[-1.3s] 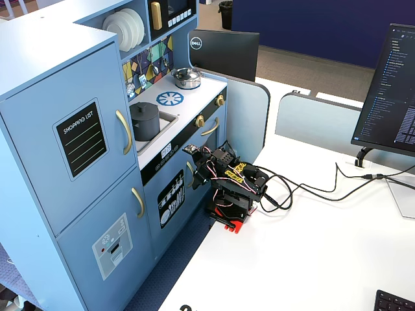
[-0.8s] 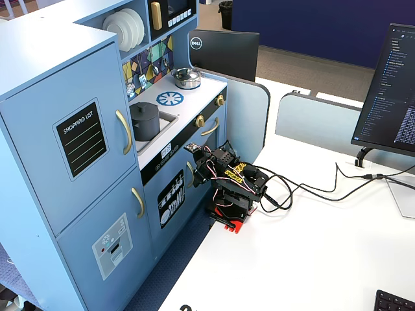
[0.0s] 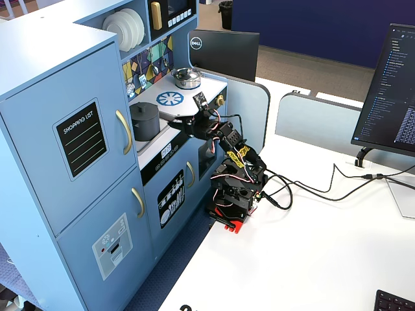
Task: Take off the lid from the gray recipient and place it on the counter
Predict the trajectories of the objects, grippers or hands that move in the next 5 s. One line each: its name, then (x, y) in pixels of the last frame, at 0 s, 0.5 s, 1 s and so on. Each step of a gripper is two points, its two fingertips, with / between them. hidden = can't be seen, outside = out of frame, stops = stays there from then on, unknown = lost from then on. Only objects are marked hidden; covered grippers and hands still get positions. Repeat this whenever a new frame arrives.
gray pot lid: (143, 111) (143, 111) (143, 111) (143, 111) (143, 109) (143, 108) (156, 101) (177, 91) (180, 103) stops
black robot gripper: (168, 124)/(175, 118) (153, 118)/(163, 110) (141, 115)/(153, 105) (136, 113)/(145, 104) (136, 111)/(141, 104) (137, 108)/(138, 104) (150, 101)/(151, 98) (173, 91)/(176, 87) (176, 102)/(179, 99) (175, 104)/(178, 101) (169, 105)/(181, 100)

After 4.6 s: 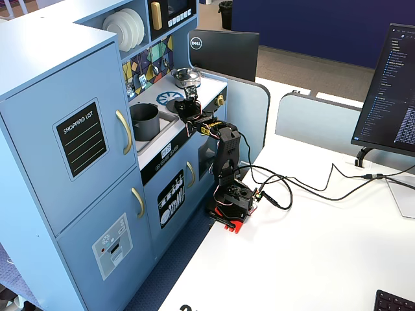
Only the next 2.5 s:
black robot gripper: (175, 104)/(178, 101) (167, 105)/(182, 100) (168, 94)/(183, 90) (181, 163)/(184, 157) (187, 175)/(188, 171) (193, 187)/(192, 184)

